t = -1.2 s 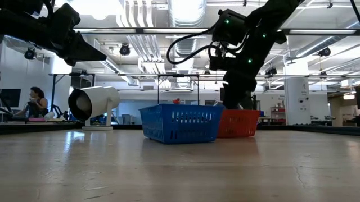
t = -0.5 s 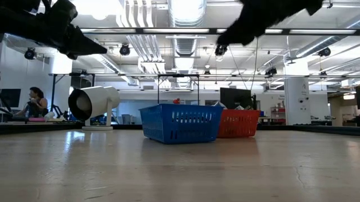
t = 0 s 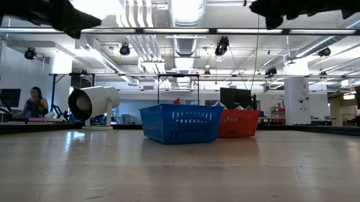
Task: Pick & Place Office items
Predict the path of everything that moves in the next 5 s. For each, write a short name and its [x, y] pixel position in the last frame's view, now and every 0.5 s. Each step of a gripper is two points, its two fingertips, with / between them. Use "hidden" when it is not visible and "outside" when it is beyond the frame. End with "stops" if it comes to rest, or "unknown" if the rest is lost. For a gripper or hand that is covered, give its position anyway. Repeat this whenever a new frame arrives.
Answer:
robot's left gripper: [101, 23]/[101, 23] [95, 13]/[95, 13] [90, 30]/[90, 30] [90, 46]/[90, 46] [90, 48]/[90, 48] [93, 49]/[92, 49] stops
robot's right gripper: [251, 6]/[249, 8] [282, 12]/[282, 12] [291, 22]/[291, 22] [287, 31]/[287, 31] [287, 38]/[287, 38] stops

